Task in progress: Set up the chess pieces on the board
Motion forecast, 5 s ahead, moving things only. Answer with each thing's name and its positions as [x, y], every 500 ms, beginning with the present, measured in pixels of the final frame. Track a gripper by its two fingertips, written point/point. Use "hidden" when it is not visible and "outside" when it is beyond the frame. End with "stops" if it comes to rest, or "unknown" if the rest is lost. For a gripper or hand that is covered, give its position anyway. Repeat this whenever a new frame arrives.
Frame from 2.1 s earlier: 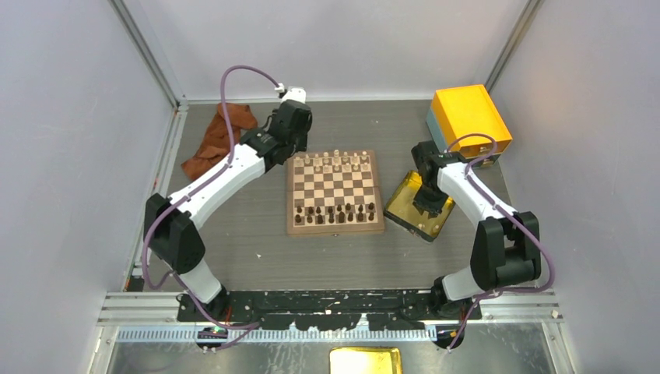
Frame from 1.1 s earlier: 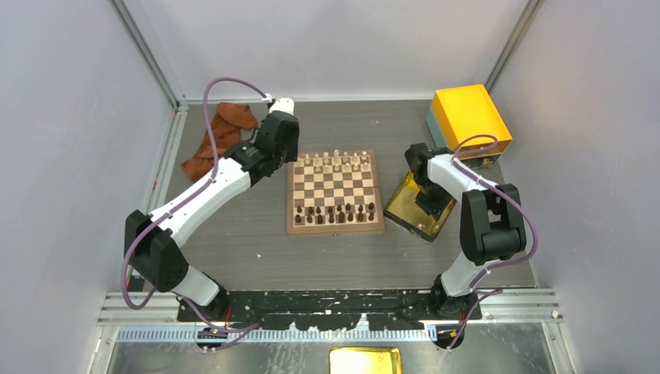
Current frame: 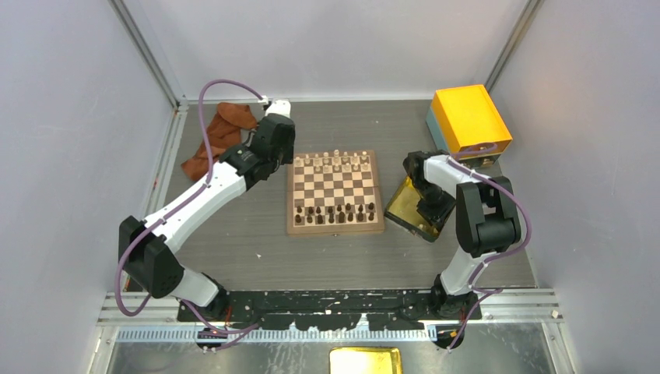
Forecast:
robot's left gripper: [273, 148]/[286, 149] [272, 148]/[286, 149] [272, 148]/[286, 149] [271, 148]/[285, 149] [272, 148]/[285, 149] [270, 149]/[283, 150] [247, 153]/[258, 151] [236, 162]/[247, 159] stops
robot's right gripper: [434, 225]/[441, 230] [436, 226]/[442, 230] [444, 223]/[450, 226] [450, 220]/[452, 221] [445, 208]/[447, 209] [415, 164]/[417, 165] [360, 147]/[362, 147] [317, 152]/[320, 152] [306, 163]/[308, 163] [306, 170]/[308, 169] [309, 168]/[311, 168]

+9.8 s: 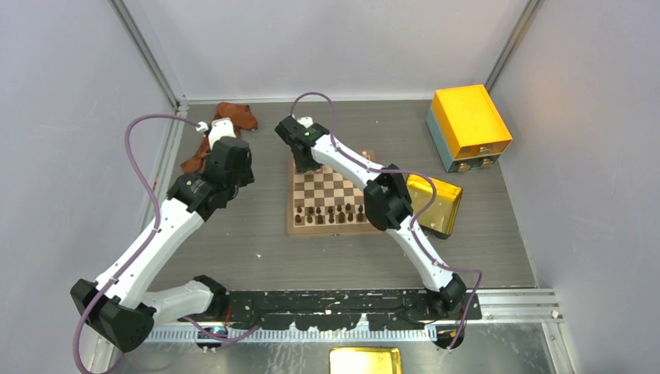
robot's left gripper: [234, 171]/[246, 169] [231, 170]/[243, 167] [268, 146]/[284, 144] [309, 143]/[324, 145] [309, 142]/[323, 145] [297, 147]/[311, 150] [293, 148]/[306, 151] [293, 150]/[306, 153] [293, 153]/[306, 155] [290, 157]/[302, 160] [288, 159]/[301, 162]
robot's right gripper: [305, 170]/[312, 169] [306, 164]/[313, 162] [376, 151]/[383, 152] [414, 188]/[420, 190] [402, 186]/[407, 187] [401, 183]/[405, 185] [402, 181]/[406, 182] [405, 183]/[410, 184] [407, 188]/[412, 189] [406, 189]/[406, 189] [409, 184]/[409, 184]

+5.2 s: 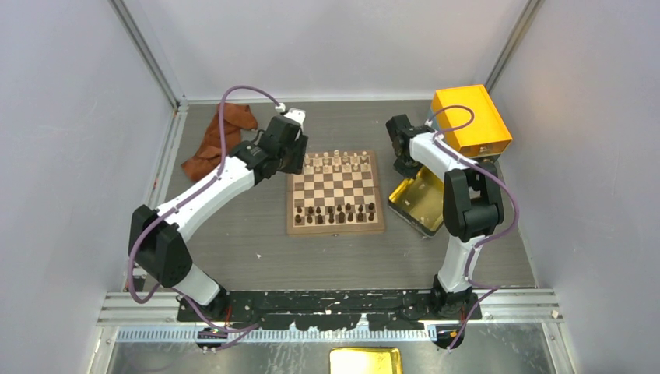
gold tin tray: [423, 202] [422, 200] [421, 197] [421, 193] stops
white chess pawn: [423, 218] [413, 217] [406, 212] [405, 206] [404, 203] [404, 202] [404, 202] [404, 202] [404, 202] [404, 200] [404, 197]
robot's left gripper: [287, 161]/[300, 164] [292, 165]/[305, 168] [294, 167]/[306, 171] [294, 167]/[307, 171] [294, 168]/[306, 172] [294, 167]/[307, 170] [296, 168]/[309, 171] stops
robot's right gripper: [410, 178]/[410, 178] [416, 176]/[416, 176] [419, 172]/[419, 172] [418, 161]/[421, 170] [418, 154]/[422, 162] [419, 170]/[426, 177] [411, 200]/[417, 205] [406, 198]/[413, 204] [403, 199]/[410, 204] [404, 201]/[407, 203] [405, 197]/[407, 199]

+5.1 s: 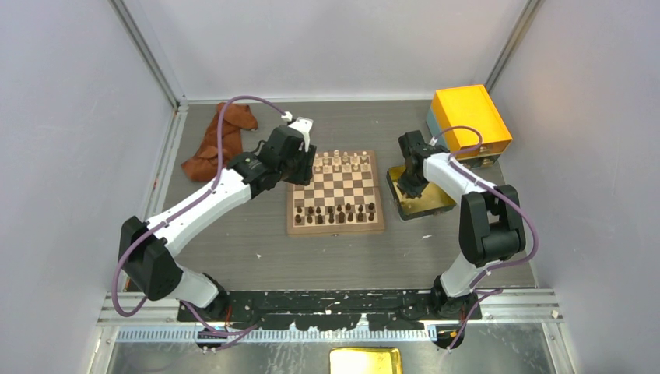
white chess pawn: [404, 196] [405, 166] [352, 145] [328, 157] [305, 169] [299, 173] [299, 176] [299, 178] [299, 179] hidden hidden
robot's left gripper: [299, 171]/[311, 174] [291, 168]/[303, 171] [253, 161]/[267, 160] [244, 168]/[258, 166] [240, 176]/[254, 174] [240, 178]/[254, 177] [243, 180]/[260, 180] [240, 183]/[263, 183] [241, 182]/[264, 182] [243, 179]/[266, 180] [274, 173]/[294, 175]
robot's right gripper: [405, 194]/[407, 196] [406, 162]/[408, 163] [354, 142]/[357, 143] [318, 155]/[321, 156] [302, 169]/[305, 169] [298, 175]/[301, 175] [296, 173]/[298, 172] [295, 175]/[299, 175] [292, 174]/[300, 174] [297, 159]/[305, 159] [360, 128]/[368, 130]

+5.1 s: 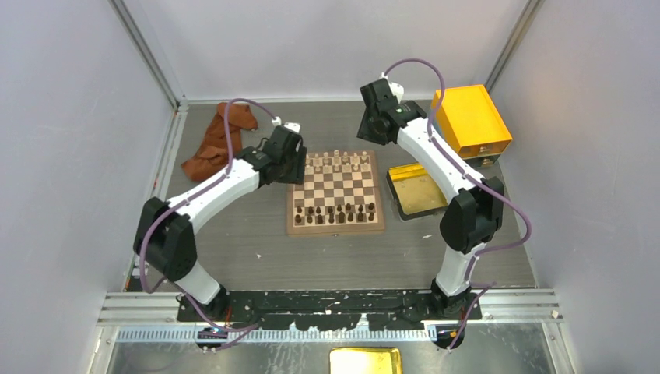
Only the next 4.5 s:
robot's left gripper: [283, 176]/[300, 178] [290, 178]/[304, 178] [291, 174]/[303, 173] [291, 172]/[302, 171] [293, 172]/[301, 171] [293, 172]/[300, 171] [293, 174]/[298, 173] [294, 174]/[297, 173] [294, 173]/[297, 173] [295, 167]/[298, 166]
robot's right gripper: [363, 137]/[371, 139] [373, 140]/[381, 143] stops

